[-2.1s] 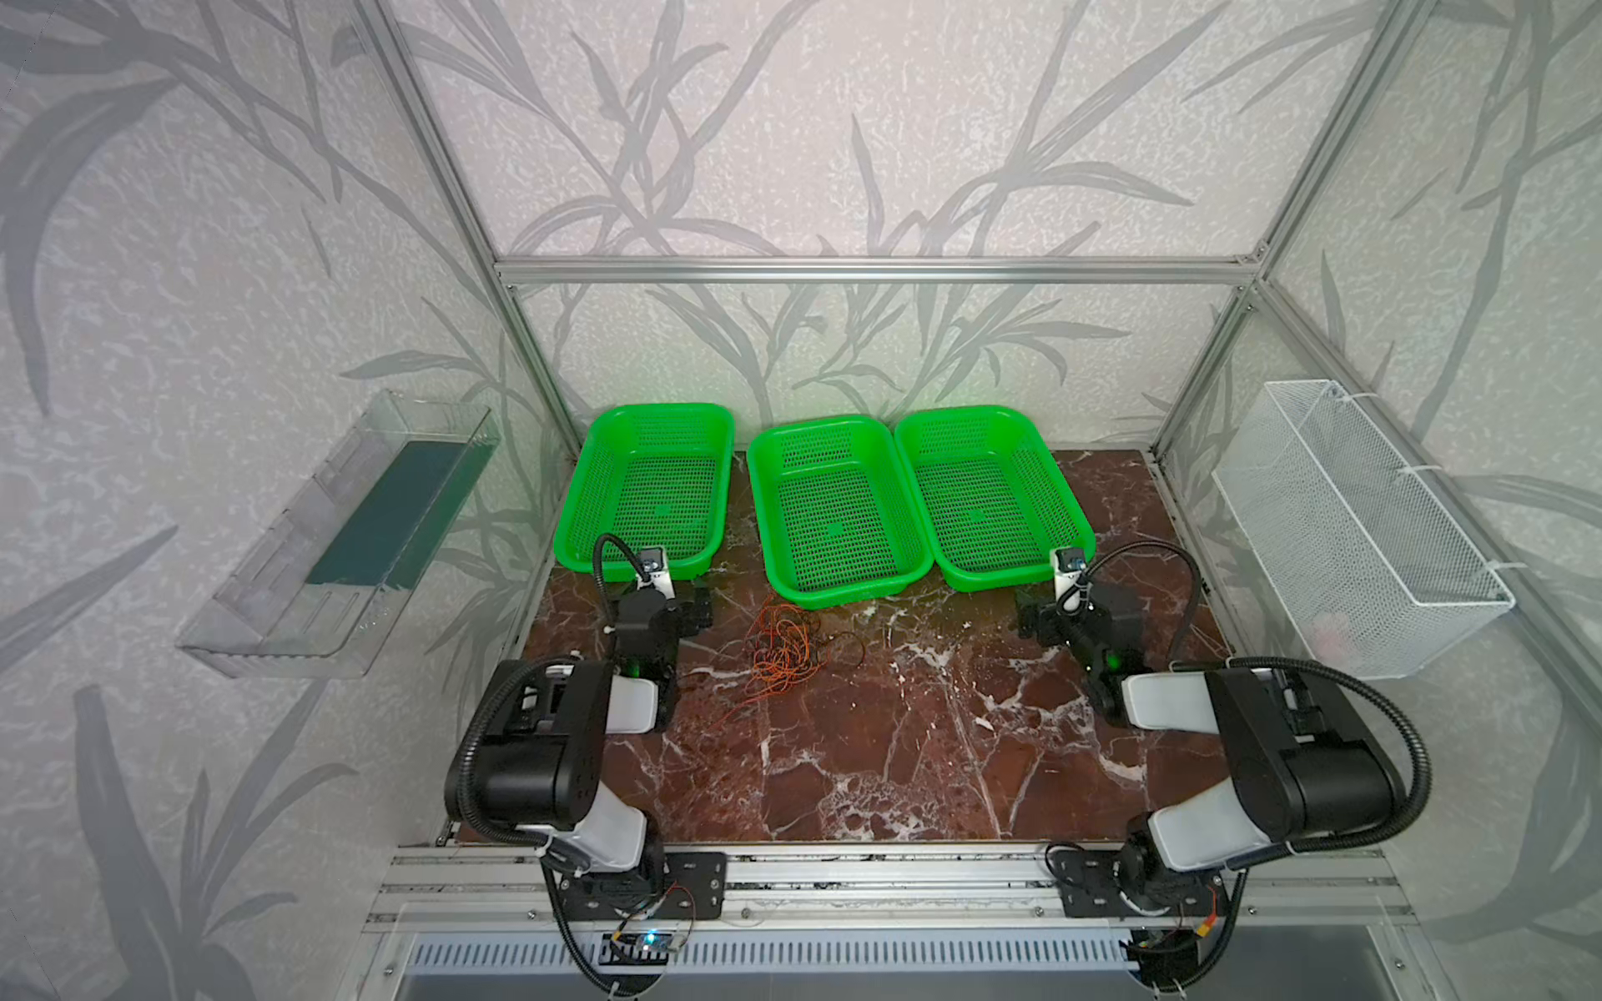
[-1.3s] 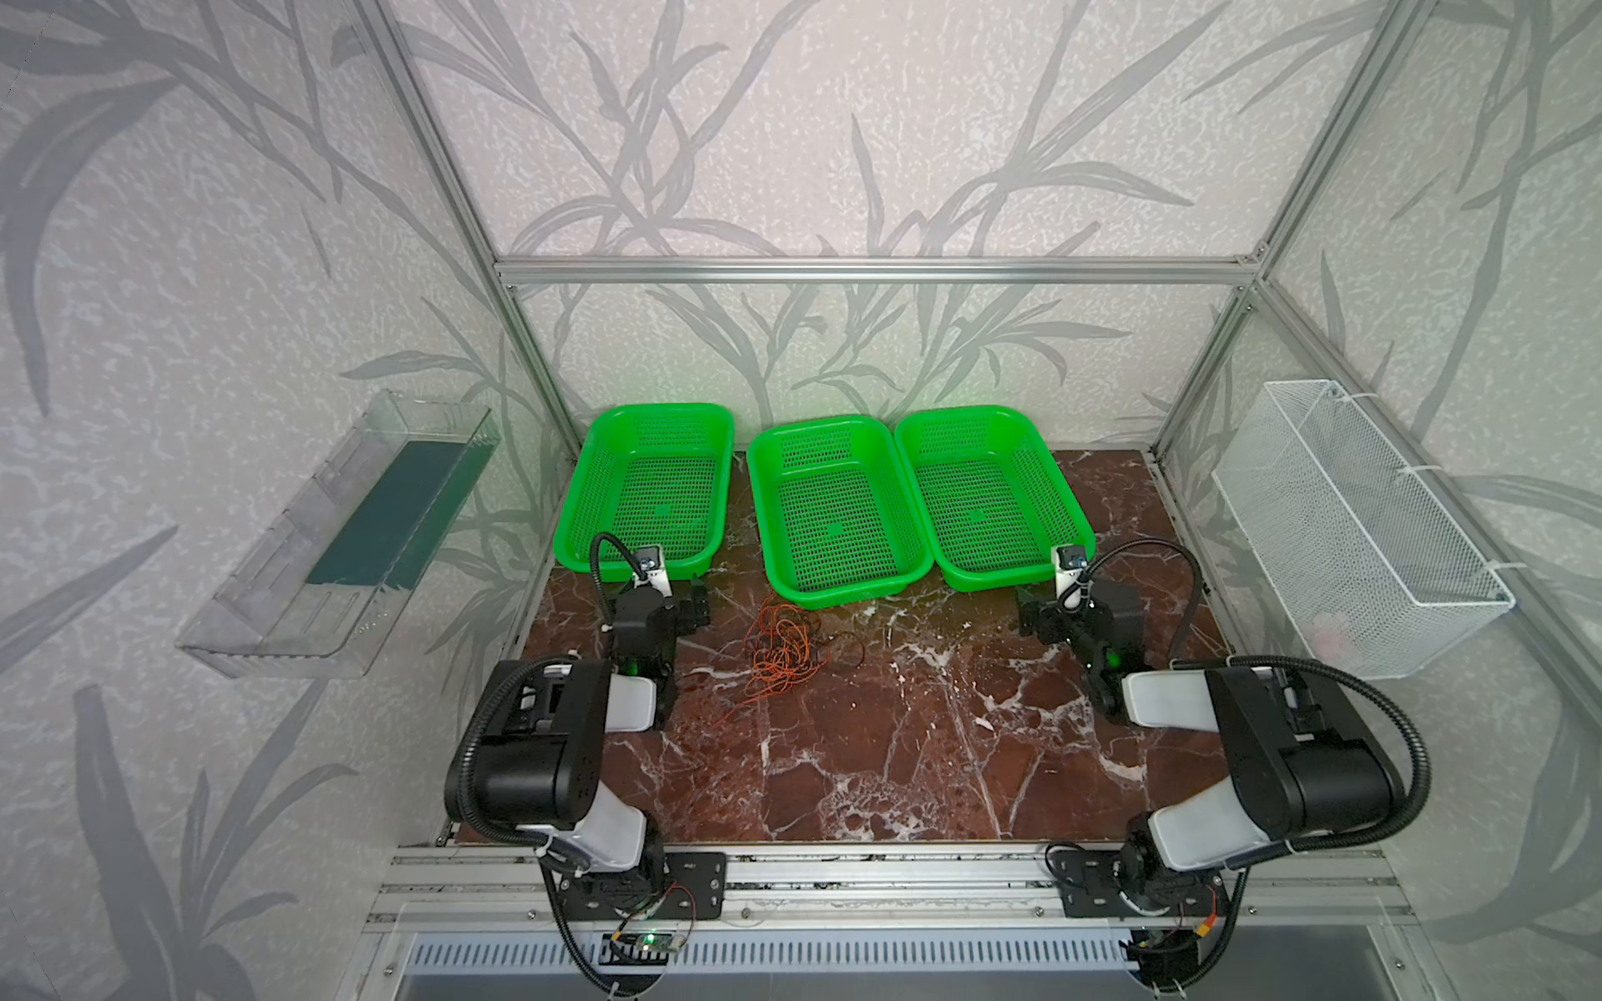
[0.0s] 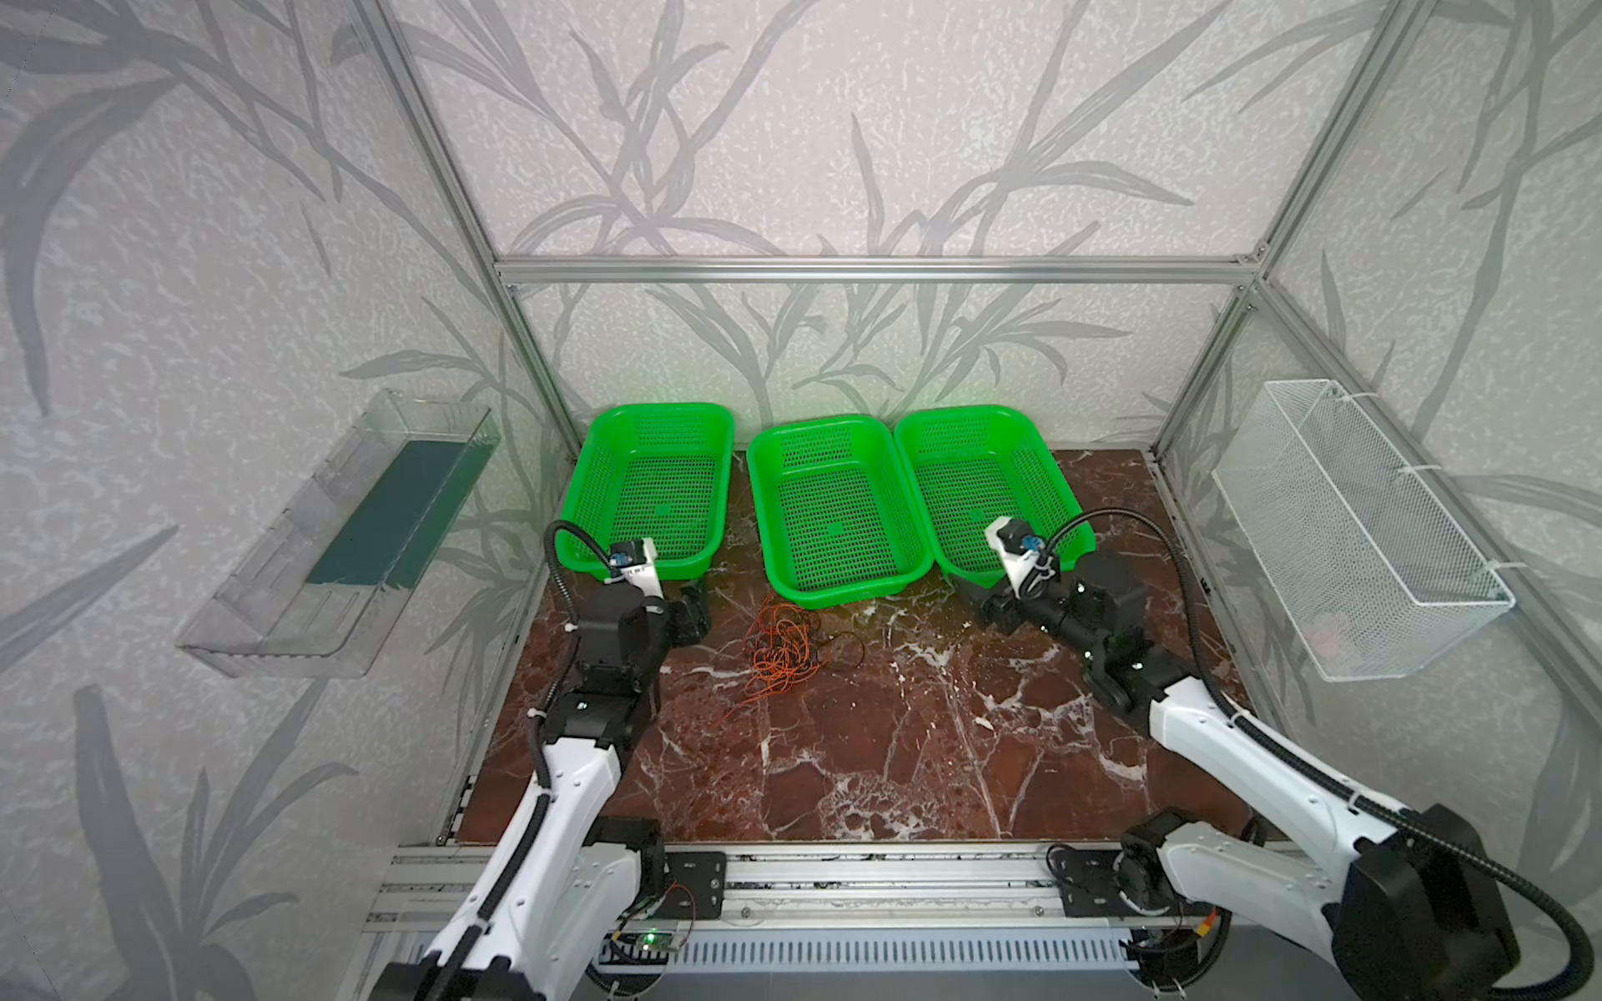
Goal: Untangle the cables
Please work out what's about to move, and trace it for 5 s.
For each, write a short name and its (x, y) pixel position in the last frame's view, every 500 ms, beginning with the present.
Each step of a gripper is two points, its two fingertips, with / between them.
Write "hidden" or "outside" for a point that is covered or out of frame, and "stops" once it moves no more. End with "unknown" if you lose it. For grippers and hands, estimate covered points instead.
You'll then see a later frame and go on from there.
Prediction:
red cable: (781, 648) (781, 648) (791, 661) (826, 673) (866, 686) (869, 686) hidden hidden hidden (860, 644) (860, 644)
orange cable: (784, 653) (784, 653) (794, 666) (827, 677) (866, 688) (866, 688) hidden hidden hidden (867, 648) (865, 647)
thin black cable: (824, 648) (824, 648) (830, 650) (854, 659) (883, 669) (886, 668) hidden hidden hidden hidden hidden
left gripper: (708, 623)/(706, 593) (768, 673)/(768, 643) (800, 665)/(814, 643) (829, 674)/(848, 655) (858, 688)/(878, 670) (834, 687)/(850, 660) (786, 671)/(797, 633) (773, 670)/(785, 628) (780, 667)/(796, 622) (806, 659)/(827, 614) (823, 647)/(843, 608)
right gripper: (979, 621)/(961, 588) (911, 673)/(889, 651) (922, 671)/(899, 649) (936, 681)/(917, 657) (951, 693)/(937, 668) (919, 730)/(906, 708) (881, 741)/(871, 721) (872, 730)/(864, 709) (877, 694)/(867, 672) (882, 659)/(865, 634) (880, 652)/(860, 626)

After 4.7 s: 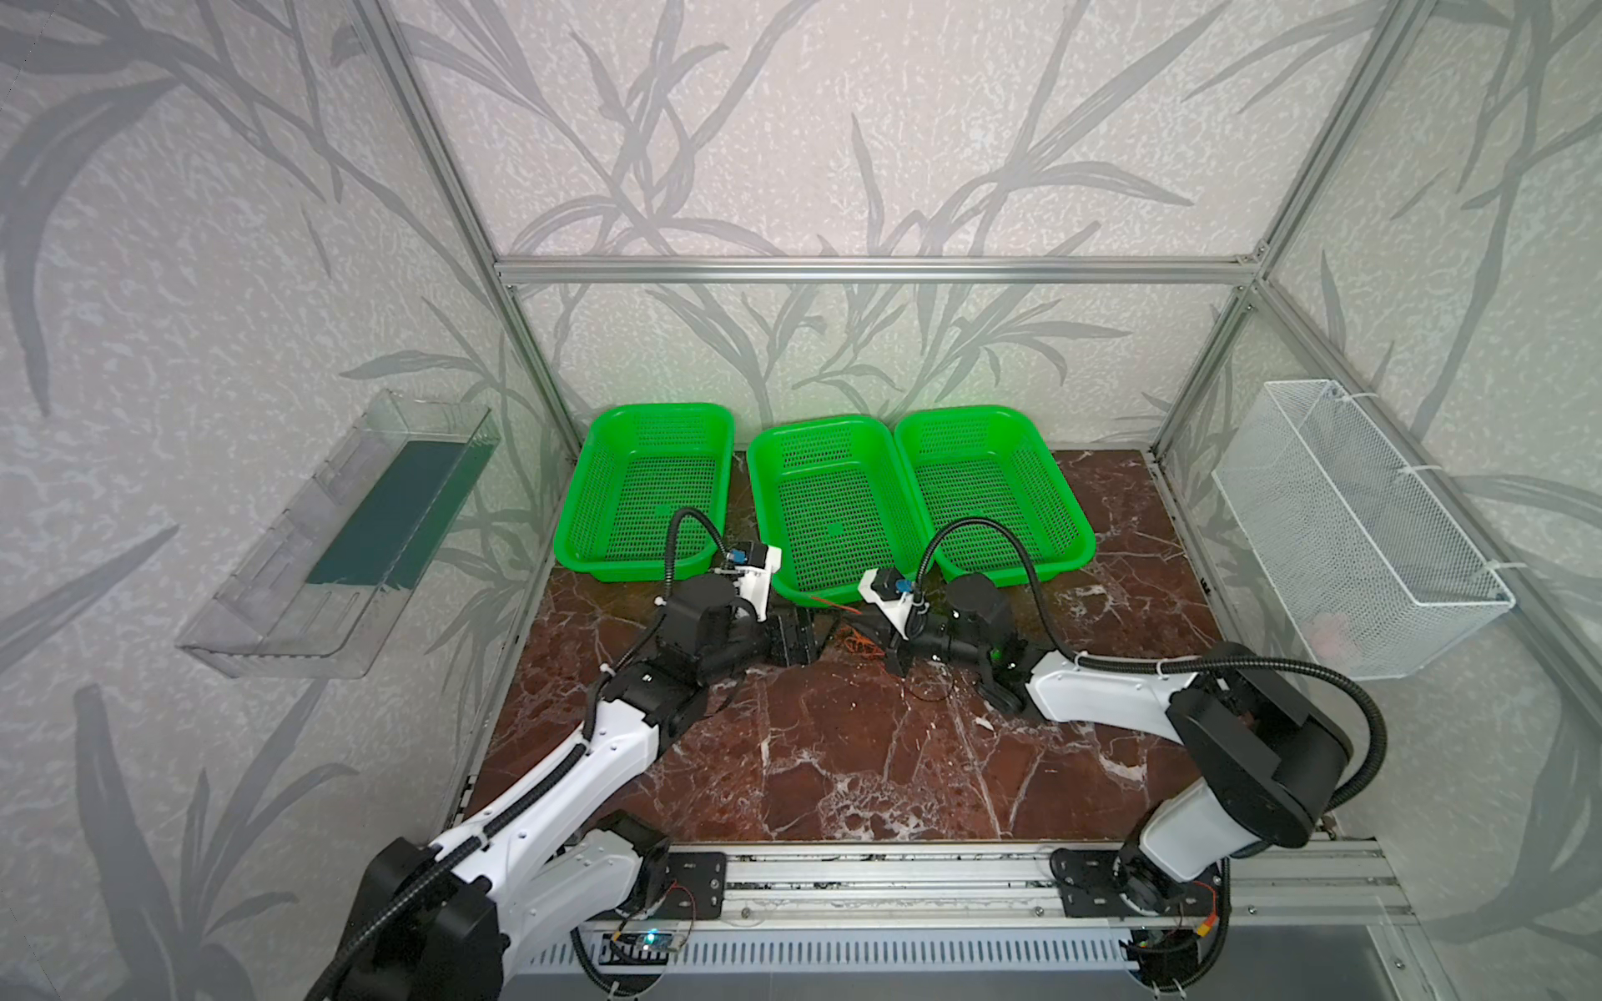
red cable: (861, 643) (859, 644) (858, 645) (856, 646) (852, 620) (848, 594) (858, 592) (879, 608) (890, 587) (895, 543) (885, 544)
orange cable: (866, 646) (864, 647) (863, 649) (861, 651) (848, 646) (834, 642) (844, 650) (869, 666) (877, 655) (870, 644) (885, 638)
left gripper: (818, 656)/(838, 613) (827, 641)/(846, 604) (835, 626)/(854, 595) (844, 611)/(861, 586) (858, 542)/(868, 524) (873, 473)/(876, 463) (885, 450)/(885, 443) (896, 458)/(896, 450) (929, 449)/(929, 441) (941, 393)/(940, 384) (895, 403)/(894, 393)
right gripper: (881, 653)/(861, 626) (879, 651)/(859, 626) (876, 650)/(856, 626) (874, 648)/(854, 626) (874, 647)/(857, 627) (874, 646)/(860, 628) (878, 648)/(866, 633) (886, 653)/(874, 641) (889, 630)/(875, 615) (889, 641)/(878, 625) (915, 652)/(905, 634)

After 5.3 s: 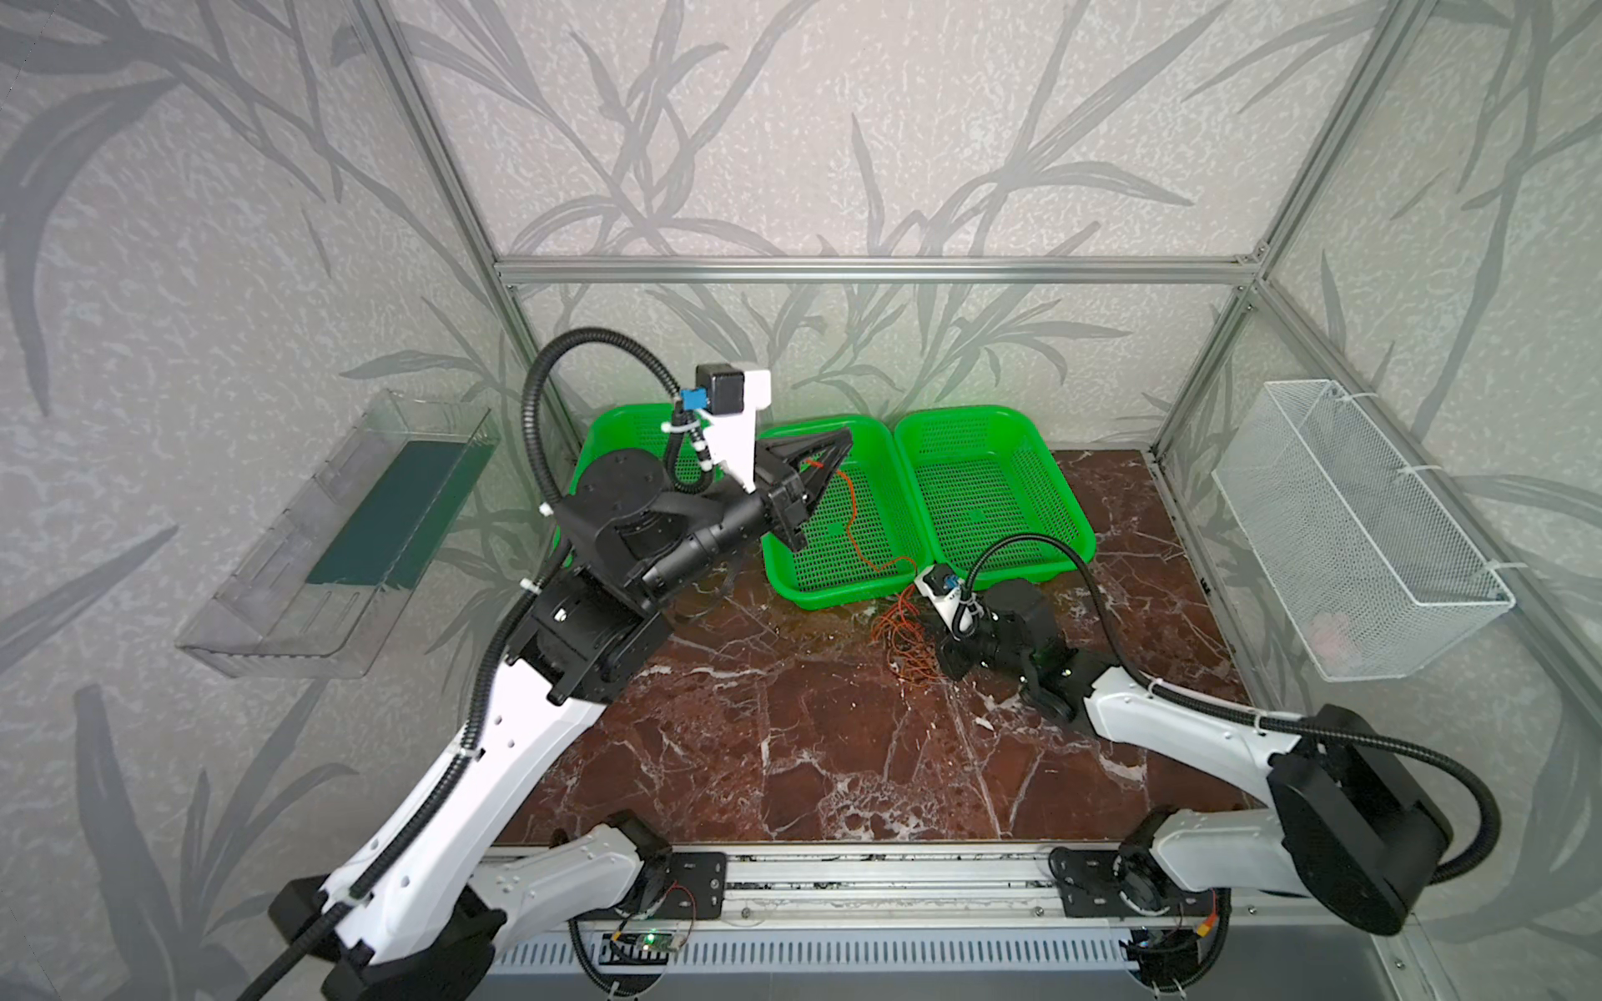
red cable: (874, 563) (862, 613) (856, 631) (858, 633) (865, 648) (869, 651) (889, 668) (889, 673) (864, 678) (864, 628) (853, 588)
orange cable: (906, 633) (956, 637) (965, 672) (968, 674) (967, 663) (966, 658) (949, 668) (939, 668) (921, 656) (919, 625) (933, 610)
thin black cable: (906, 646) (937, 641) (939, 651) (938, 649) (932, 642) (926, 641) (926, 651) (926, 651) (924, 651) (920, 638) (924, 631)
left gripper: (849, 443)/(849, 433) (760, 554)/(758, 546) (739, 620)/(737, 610) (741, 628)/(738, 615) (728, 643)/(722, 613) (798, 676)/(818, 636) (841, 693)/(869, 666) (859, 661)/(876, 641) (879, 633)/(884, 626) (870, 544)/(871, 536) (847, 498)/(847, 491)
right gripper: (941, 656)/(931, 638) (968, 675)/(960, 660) (941, 680)/(931, 665) (934, 673)/(924, 658) (946, 659)/(936, 646) (949, 663)/(939, 651) (951, 688)/(941, 676) (951, 691)/(941, 678) (956, 683)/(946, 671) (956, 662)/(946, 649) (966, 653)/(956, 641)

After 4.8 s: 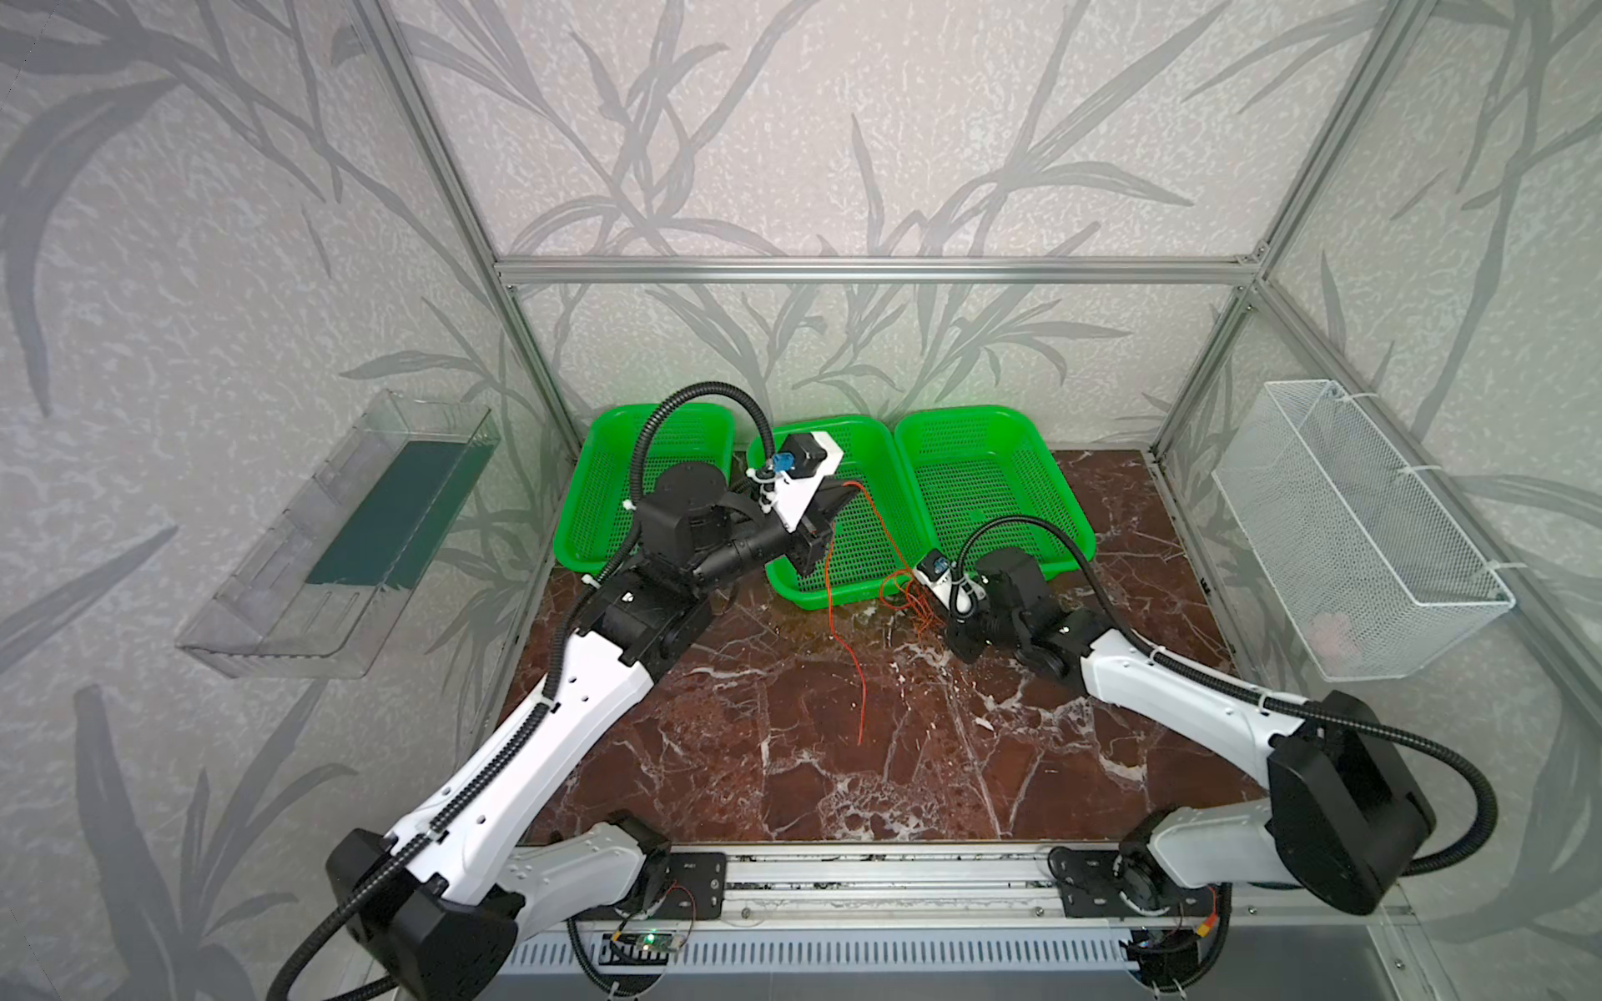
red cable: (861, 588) (841, 588) (821, 626) (829, 635) (846, 642) (868, 643) (879, 641) (863, 618) (841, 589) (826, 543) (836, 428)
orange cable: (924, 611) (946, 608) (954, 621) (949, 617) (945, 616) (944, 617) (946, 620) (960, 628) (977, 638) (991, 646) (991, 646)
thin black cable: (919, 633) (931, 628) (934, 628) (934, 628) (934, 628) (934, 628) (934, 628) (938, 626) stops
left gripper: (856, 490)/(856, 483) (834, 511)/(834, 503) (813, 573)/(813, 566) (804, 620)/(820, 595) (814, 662)/(844, 630) (852, 672)/(881, 648) (885, 644)/(900, 627) (880, 592)/(889, 579) (867, 534)/(871, 524) (858, 460)/(858, 453) (869, 323)/(867, 315)
right gripper: (956, 653)/(946, 641) (981, 653)/(971, 641) (1001, 663)/(991, 651) (992, 652)/(982, 638) (985, 646)/(975, 631) (985, 646)/(975, 631) (988, 648)/(978, 633) (1000, 647)/(989, 632) (1013, 646)/(1003, 631) (1020, 647)/(1010, 631) (1002, 652)/(990, 635)

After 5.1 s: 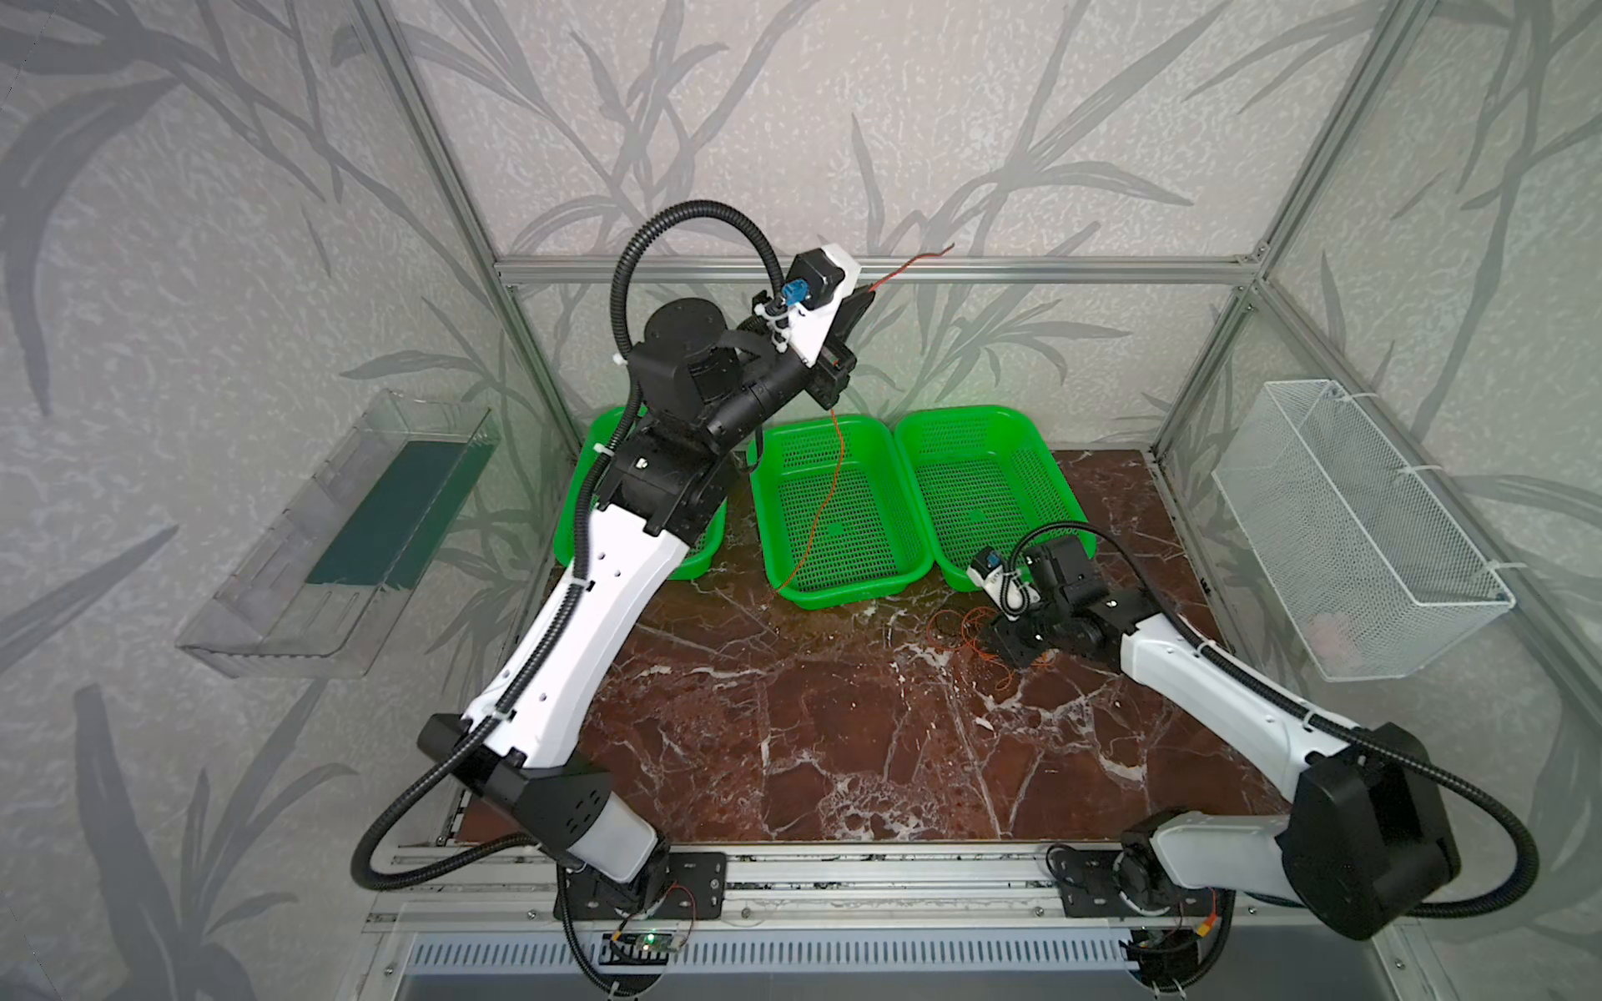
red cable: (838, 405) (836, 366) (842, 321) (848, 332) (855, 450) (853, 504) (840, 510) stops
orange cable: (991, 646) (991, 646) (991, 646) (991, 646) (991, 646) (991, 646) (991, 646) (990, 647) (984, 653) (973, 654) (957, 660)
left gripper: (871, 295)/(869, 288) (858, 258)/(854, 251) (851, 217)/(847, 209) (851, 254)/(847, 248) (839, 421)/(837, 410) (832, 501)/(835, 479) (827, 524)/(838, 494) (824, 565)/(843, 529) (826, 650)/(852, 611) (836, 681)/(869, 648) (851, 706)/(881, 684)
right gripper: (999, 653)/(986, 636) (1002, 653)/(989, 636) (1003, 653)/(991, 636) (1007, 654)/(995, 637) (1012, 659)/(999, 641) (1017, 663)/(1005, 646) (1012, 666)/(999, 647) (993, 671)/(978, 652) (973, 671)/(958, 654) (980, 664)/(968, 647) (985, 670)/(975, 652)

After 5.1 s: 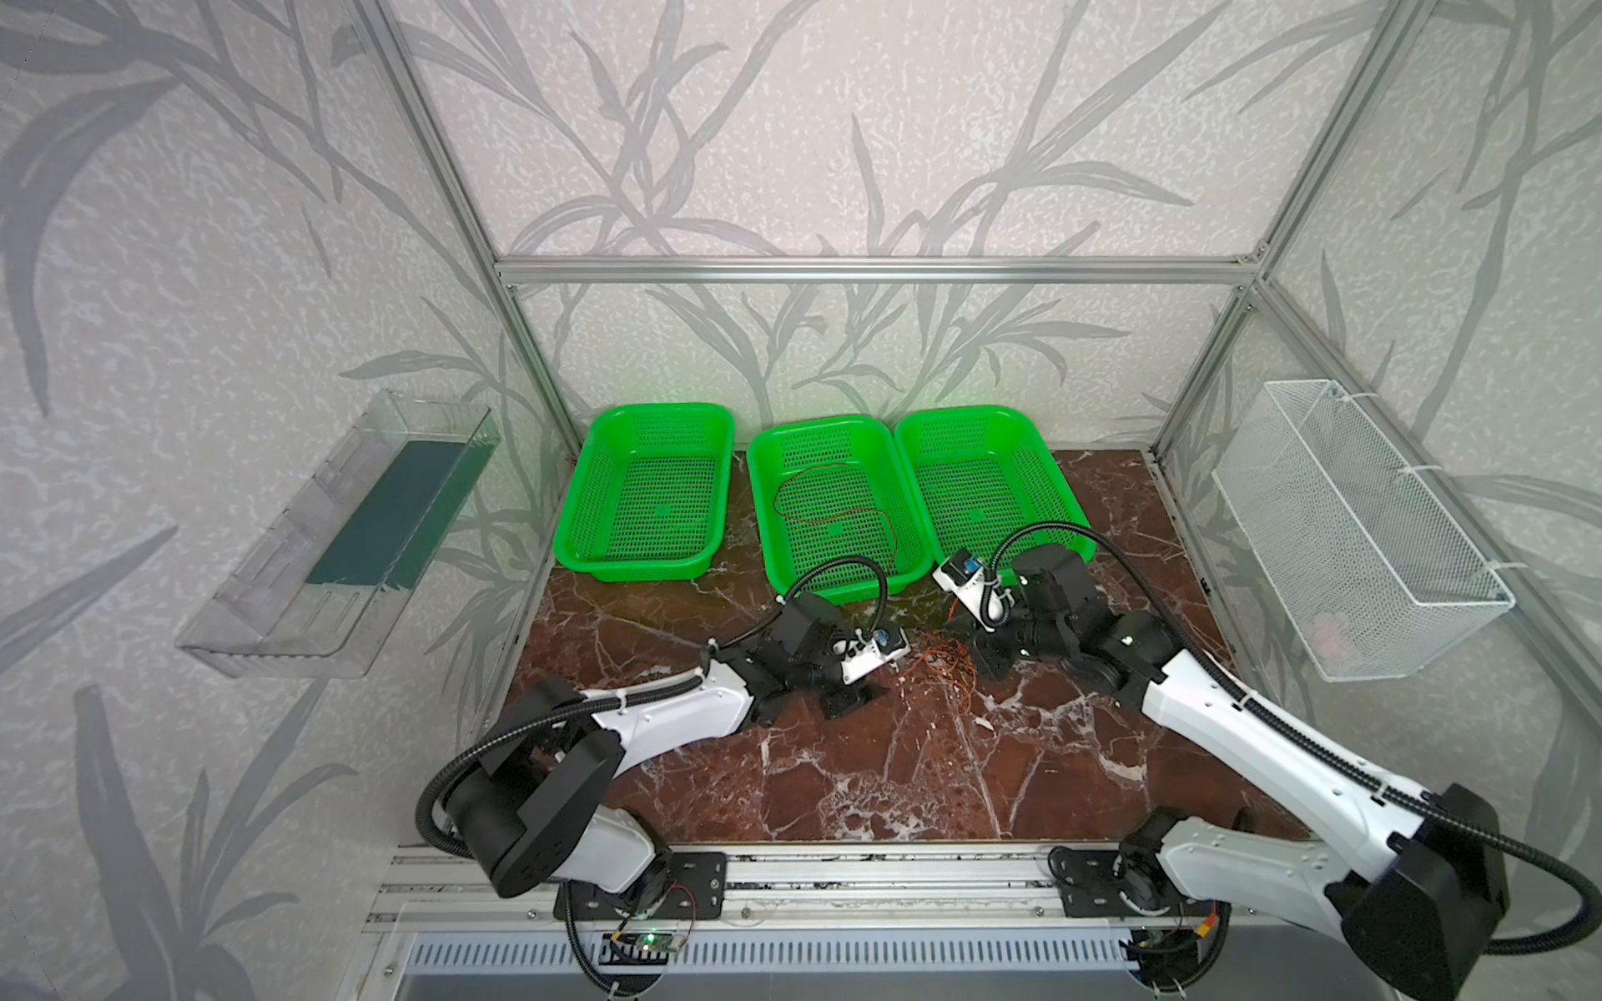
orange cable: (954, 661) (958, 659) (962, 651) (958, 641) (954, 645) (942, 653) (934, 654) (927, 655) stops
thin black cable: (941, 628) (944, 628) (949, 629) (945, 633) (930, 642) (923, 646) (918, 646) stops
left gripper: (854, 711)/(884, 691) (875, 705)/(900, 688) (882, 687)/(899, 673) (879, 670)/(889, 660) (861, 676)/(868, 666) (859, 675)/(867, 665) (863, 670)/(872, 659) (867, 665)/(877, 653) (866, 659)/(881, 640) (853, 661)/(873, 634) (891, 653)/(919, 618)
right gripper: (986, 671)/(976, 653) (990, 660)/(976, 637) (1002, 651)/(984, 626) (1027, 668)/(1015, 651) (1041, 665)/(1029, 647) (1034, 661)/(1015, 631) (1000, 663)/(981, 634) (965, 665)/(947, 637) (956, 665)/(939, 638) (976, 662)/(961, 639) (974, 666)/(959, 641)

